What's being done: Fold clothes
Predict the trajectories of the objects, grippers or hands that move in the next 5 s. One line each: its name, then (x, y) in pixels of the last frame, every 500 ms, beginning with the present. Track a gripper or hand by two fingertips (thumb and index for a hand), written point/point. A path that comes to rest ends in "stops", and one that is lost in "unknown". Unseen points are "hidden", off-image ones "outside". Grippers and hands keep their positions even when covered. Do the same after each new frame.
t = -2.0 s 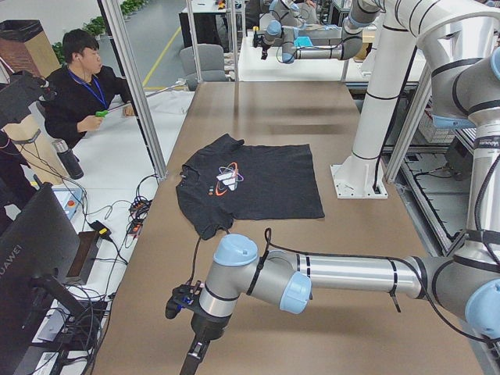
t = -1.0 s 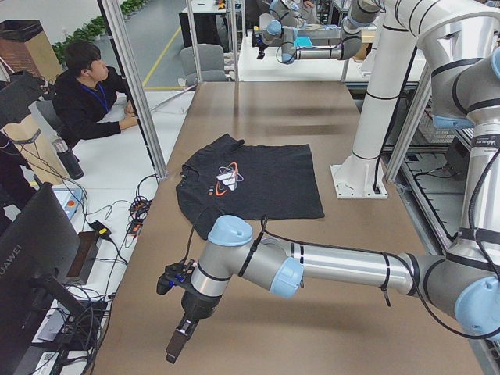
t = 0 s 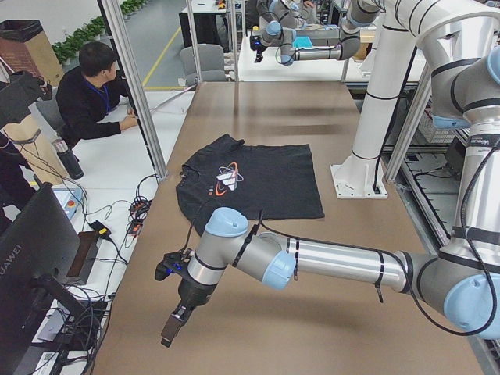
left gripper: (165, 346)/(167, 339) (151, 310)/(150, 301) (165, 289)/(164, 281) (178, 268)/(179, 261) (191, 247)/(194, 241) (195, 244)/(197, 240) (198, 243)/(200, 240) (199, 240)/(201, 238) (199, 234)/(200, 232) (197, 214)/(199, 213) (206, 191)/(208, 189)
right gripper: (255, 63)/(258, 62) (242, 76)/(245, 74) (237, 92)/(240, 90) (232, 108)/(235, 105) (228, 124)/(230, 121) stops
hand on the right: (130, 109)/(128, 113) (130, 109)/(129, 113) (131, 109)/(129, 113) (131, 109)/(129, 113) (131, 109)/(130, 113) outside outside outside (116, 79)/(116, 73) stops

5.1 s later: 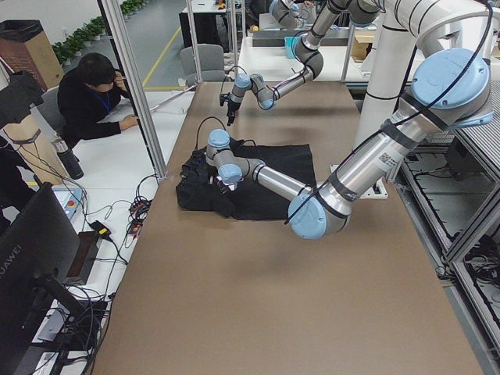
left gripper: (210, 184)/(212, 183) (215, 181)/(217, 179) (220, 177)/(222, 176) (220, 177)/(222, 174) (220, 176)/(222, 173) (220, 175)/(223, 171) (221, 176)/(223, 172) stops
right gripper: (228, 126)/(230, 123) (228, 126)/(230, 123) (228, 127)/(231, 124) (229, 131)/(231, 128) (230, 134)/(232, 131) (230, 138)/(233, 135) (229, 137)/(231, 135) (228, 137)/(230, 135) stops
hand on the right: (116, 78)/(116, 73) (117, 78)/(116, 73) (118, 78)/(116, 74) (117, 82)/(115, 81) (117, 87)/(114, 88) (116, 91)/(113, 94) (117, 90)/(114, 91) (119, 88)/(116, 86) (120, 87)/(118, 83) outside outside

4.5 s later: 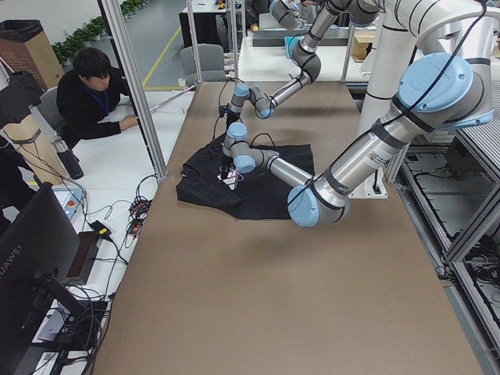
left gripper: (223, 179)/(225, 173) (223, 179)/(225, 174) (222, 180)/(224, 175) (218, 181)/(221, 176) (215, 183)/(218, 177) (213, 185)/(215, 179) (224, 188)/(226, 182) (248, 190)/(250, 184) (276, 195)/(278, 190) (314, 207)/(313, 201) (321, 220)/(319, 215)
right gripper: (227, 135)/(229, 134) (225, 134)/(227, 133) (223, 134)/(225, 133) (220, 136)/(221, 135) (220, 141)/(221, 140) (224, 151)/(226, 150) (236, 154)/(238, 152) (255, 148)/(258, 146) (276, 145)/(279, 142) (300, 145)/(303, 143) (304, 142)/(307, 139)

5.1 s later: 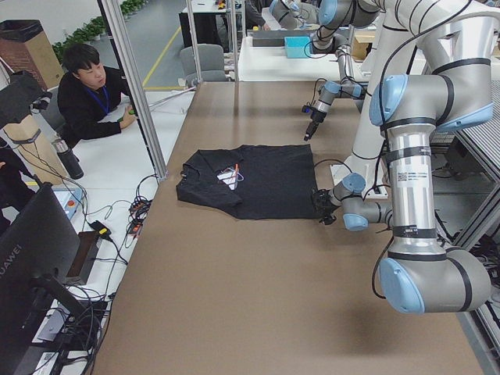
black printed T-shirt: (252, 181) (252, 181) (252, 181) (252, 181) (252, 181) (252, 181) (252, 180) (253, 174) (253, 168) (258, 168) (268, 175)
left gripper: (322, 223)/(320, 219) (324, 223)/(321, 218) (325, 221)/(323, 217) (324, 217)/(323, 215) (324, 216)/(323, 215) (324, 215)/(323, 214) (324, 209)/(322, 208) (322, 189)/(321, 187) (321, 168)/(320, 166) (315, 158)/(313, 157) (300, 165)/(299, 163)
right gripper: (305, 141)/(308, 138) (305, 141)/(308, 138) (305, 141)/(308, 138) (305, 141)/(308, 139) (306, 142)/(308, 140) (306, 143)/(308, 142) (307, 141)/(309, 140) (308, 131)/(310, 131) (309, 121)/(311, 121) (307, 115)/(308, 115) (297, 116)/(299, 116)

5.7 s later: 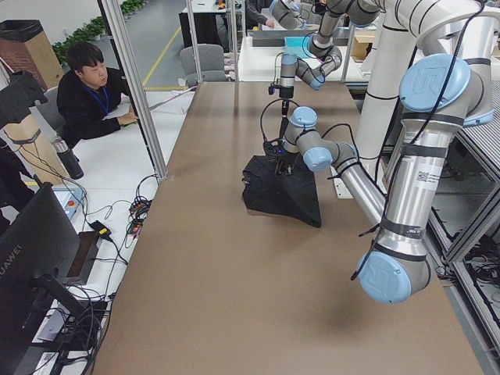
black printed T-shirt: (283, 185) (282, 186) (281, 186) (280, 187) (280, 187) (280, 187) (280, 187) (279, 187) (273, 187) (266, 187) (251, 181)
left gripper: (279, 175)/(277, 173) (265, 188)/(263, 186) (259, 195)/(255, 193) (261, 200)/(255, 197) (281, 217)/(279, 212) (299, 230)/(299, 224) (307, 230)/(307, 225) (313, 230)/(313, 226) (299, 229)/(299, 226) (280, 225)/(280, 222) (233, 201)/(233, 198)
right gripper: (284, 117)/(285, 117) (269, 126)/(271, 126) (261, 132)/(263, 131) (257, 134)/(259, 132) stops
hand on the right: (131, 107)/(130, 112) (131, 107)/(130, 112) (131, 107)/(130, 112) (131, 107)/(130, 112) (131, 107)/(130, 112) (131, 107)/(130, 112) (131, 107)/(130, 112) (130, 106)/(128, 110) (107, 87)/(101, 90) (88, 72)/(79, 74) (87, 74)/(79, 77)

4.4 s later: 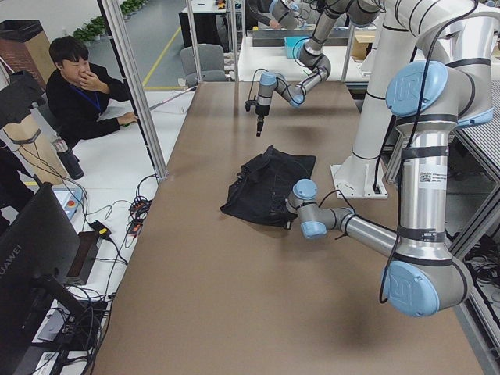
black printed T-shirt: (268, 187) (253, 182) (240, 177) stops
left gripper: (287, 229)/(287, 226) (241, 204)/(240, 202) (198, 182)/(196, 179) (194, 179)/(192, 176) (192, 179)/(189, 175) (196, 187)/(195, 182) (198, 192)/(198, 185) stops
right gripper: (257, 137)/(259, 134) (257, 137)/(259, 135) (257, 138)/(259, 135) (252, 142)/(254, 139) (246, 147)/(249, 144) (238, 155)/(241, 152) (236, 159)/(239, 157) (239, 159)/(241, 158) (242, 156)/(244, 155) (244, 151)/(246, 149) (245, 147)/(248, 145)
hand on the right: (88, 72)/(79, 73) (87, 74)/(79, 77) (87, 78)/(80, 82) (98, 97)/(90, 103) (107, 113)/(98, 120) stops

